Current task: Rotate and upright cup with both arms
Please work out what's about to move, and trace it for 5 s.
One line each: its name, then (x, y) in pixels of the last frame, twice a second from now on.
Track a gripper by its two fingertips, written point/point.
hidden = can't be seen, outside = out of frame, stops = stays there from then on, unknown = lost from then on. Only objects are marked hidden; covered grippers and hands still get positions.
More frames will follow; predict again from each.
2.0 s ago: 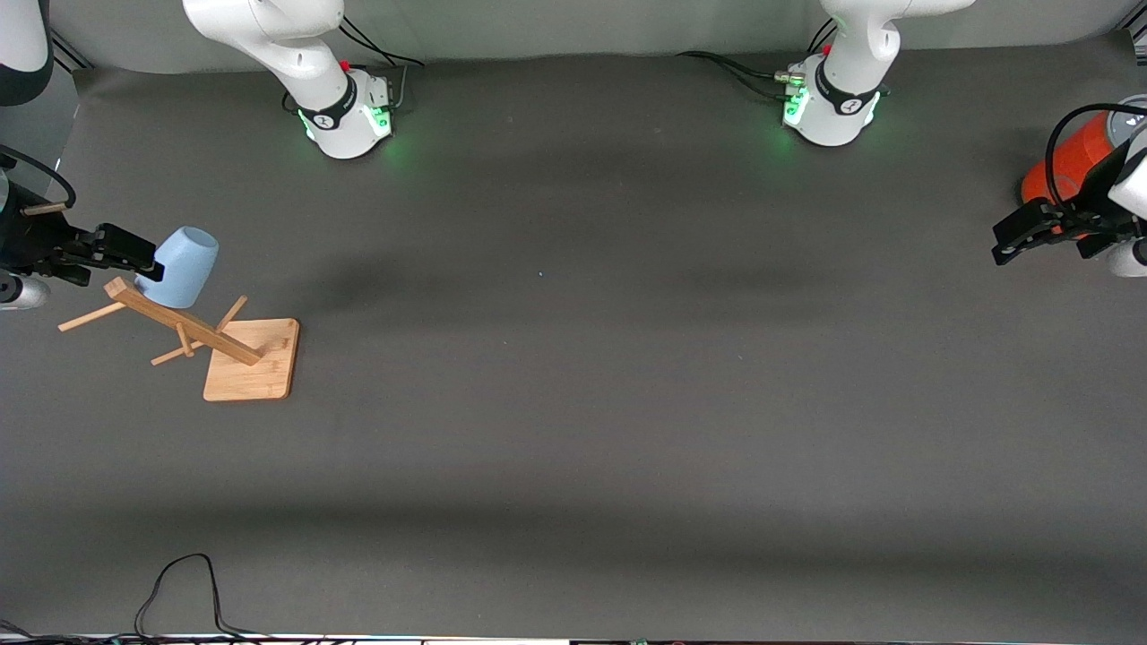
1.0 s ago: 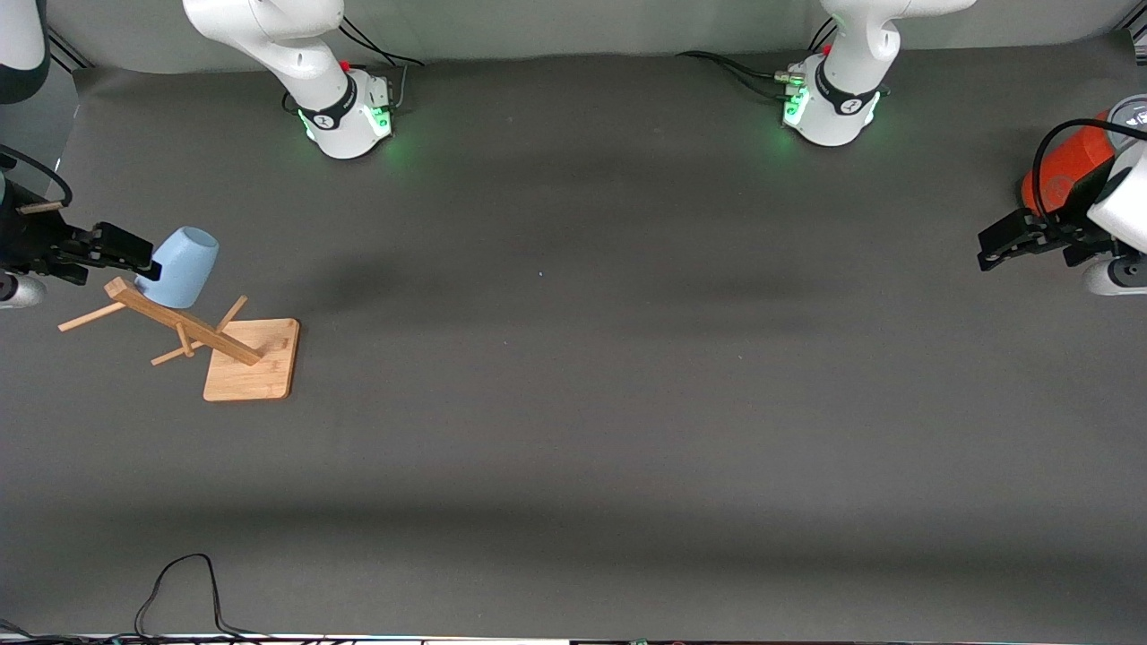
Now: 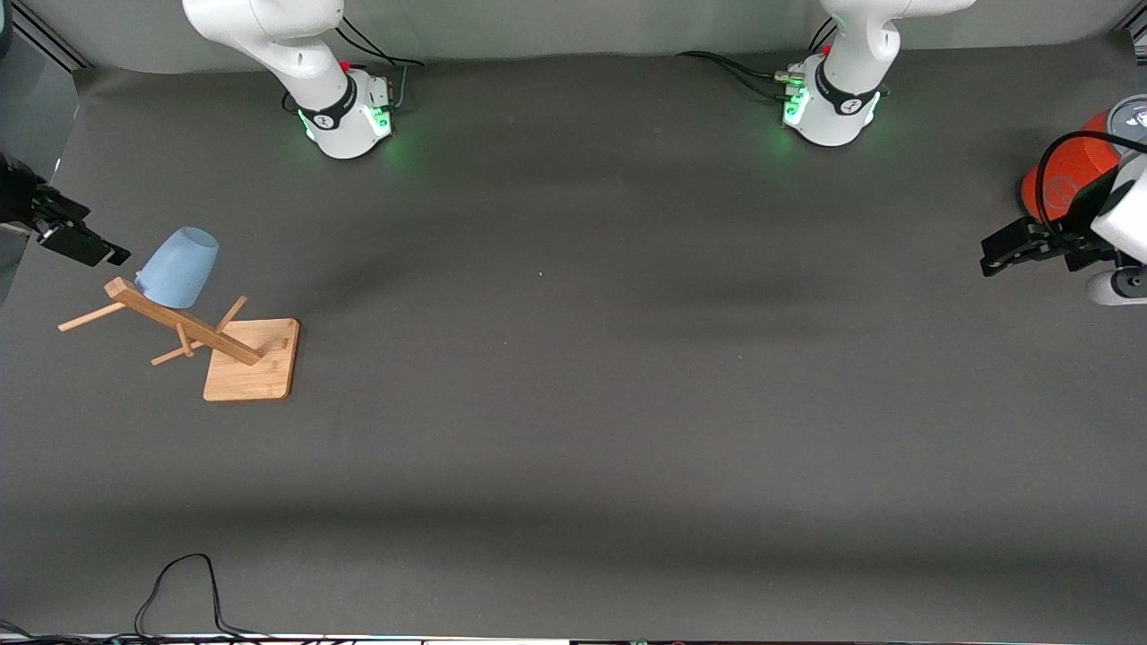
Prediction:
light blue cup: (179, 267) (179, 267) (179, 267) (179, 266) (176, 263) (196, 251) (287, 233) (378, 215) (481, 220) (577, 254) (623, 279)
robot's left gripper: (987, 269)/(1066, 264) (981, 278)/(1059, 274) (973, 281)/(1051, 278) (956, 295)/(1035, 295) (950, 300)/(1028, 301) (955, 304)/(1035, 304) (958, 305)/(1038, 306) (961, 309)/(1041, 309) (957, 316)/(1035, 315) (973, 327)/(1049, 323) (978, 328)/(1053, 324)
robot's right gripper: (84, 218)/(122, 257) (121, 222)/(149, 267) (158, 238)/(183, 280) (168, 244)/(192, 285) (173, 249)/(192, 283) (165, 234)/(186, 268) (202, 193)/(224, 230) (330, 169)/(347, 212) (489, 203)/(498, 248) (584, 236)/(586, 276) (624, 264)/(622, 299)

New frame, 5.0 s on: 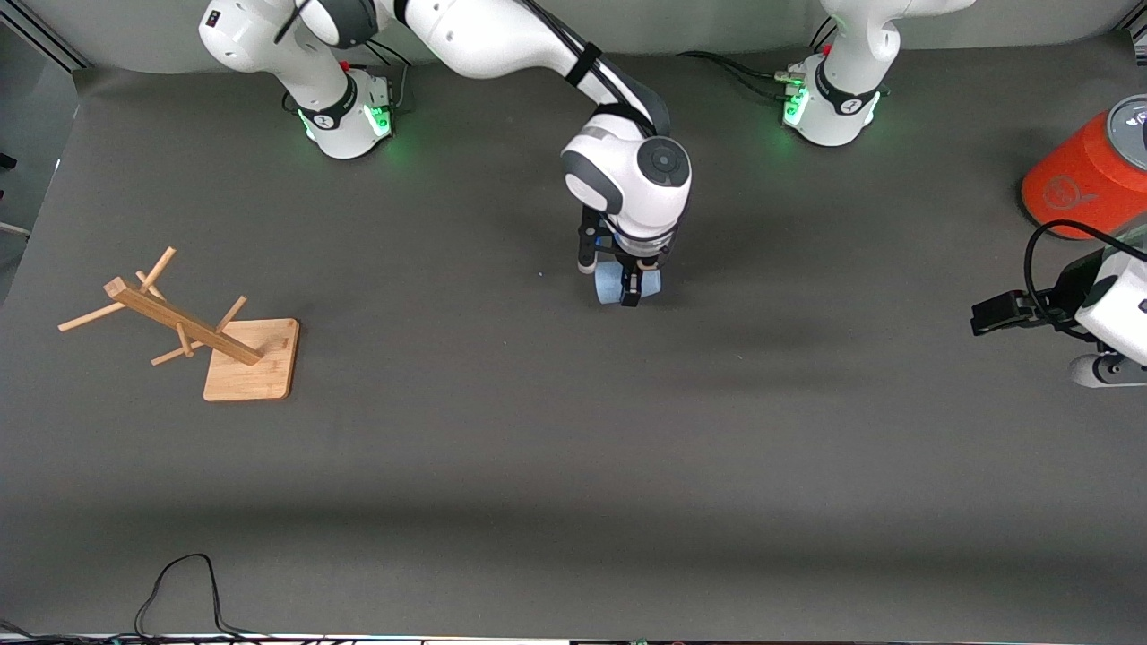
robot's left gripper: (978, 328)/(1053, 324) (979, 326)/(1055, 322) (973, 321)/(1046, 316) (968, 320)/(1041, 316) (964, 340)/(1037, 337) (881, 334)/(952, 334) (783, 331)/(848, 331) (663, 311)/(716, 311) (600, 308)/(643, 310) (609, 304)/(644, 311) (618, 296)/(647, 305)
robot's right gripper: (626, 265)/(624, 300) (631, 274)/(629, 307) (631, 271)/(629, 311) (633, 271)/(630, 312) (626, 248)/(623, 293) (544, 216)/(556, 270) (386, 214)/(417, 272) (188, 218)/(236, 258) (103, 251)/(161, 265) (90, 282)/(156, 284) (86, 284)/(153, 285)

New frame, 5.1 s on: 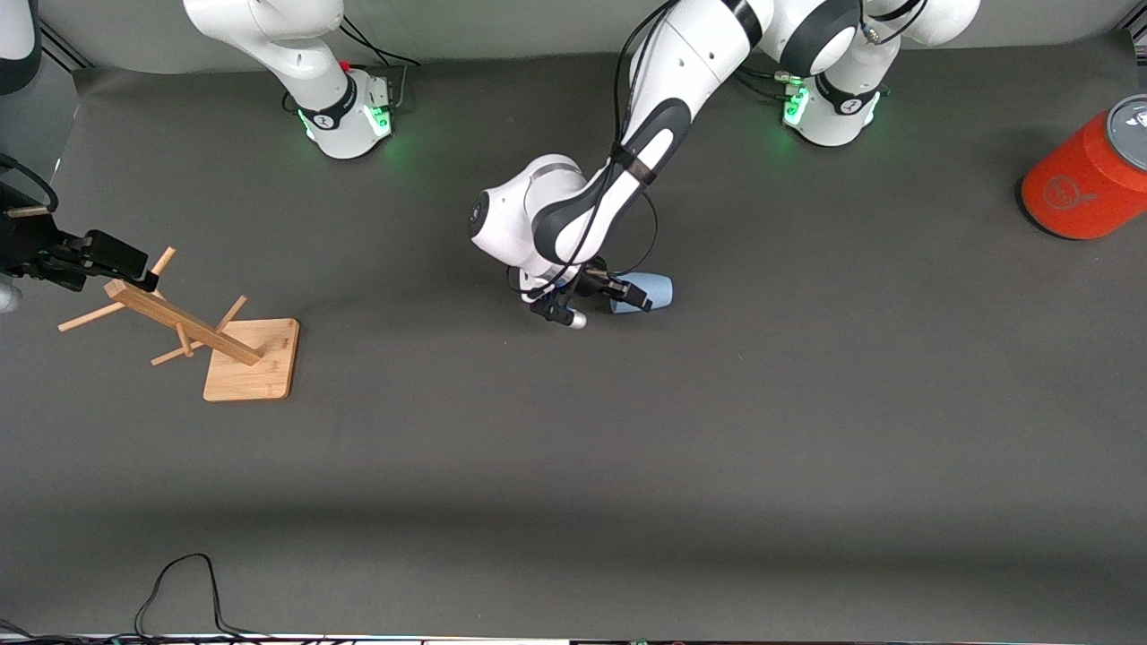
light blue cup: (642, 292) (656, 300) (670, 308) (680, 301) (682, 292) (683, 289) (681, 290) (681, 290) (681, 292) (693, 303) (719, 324)
robot's left gripper: (625, 299)/(648, 307) (684, 312)/(685, 312) (763, 314)/(769, 314) (737, 371)/(784, 363) (704, 352)/(749, 336) (697, 339)/(730, 316) (692, 327)/(719, 303) (682, 326)/(704, 302) (681, 319)/(691, 308) (690, 321)/(692, 320) (712, 336)/(715, 336)

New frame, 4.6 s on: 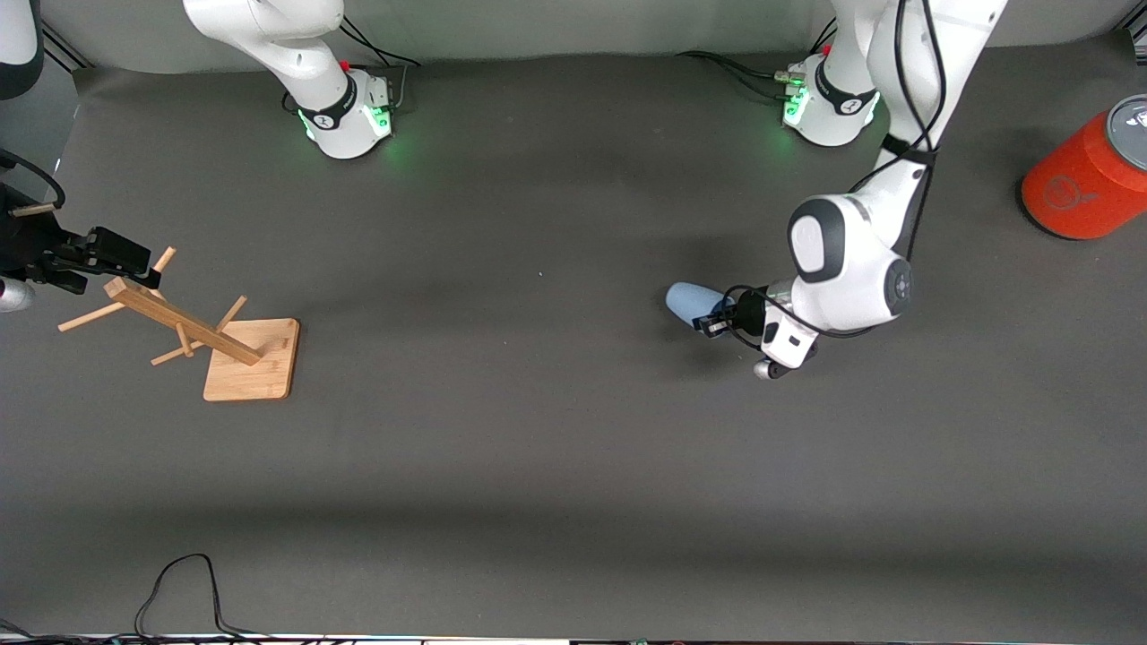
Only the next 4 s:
light blue cup: (697, 306) (727, 331) (669, 326) (615, 336) (595, 339) (584, 339) stops
robot's left gripper: (694, 325)/(697, 324) (702, 338)/(706, 338) (648, 335)/(652, 335) (584, 348)/(588, 347) (571, 351)/(574, 350) (559, 356)/(587, 349) (555, 348)/(607, 335) (658, 350)/(722, 333) (819, 334)/(893, 315)

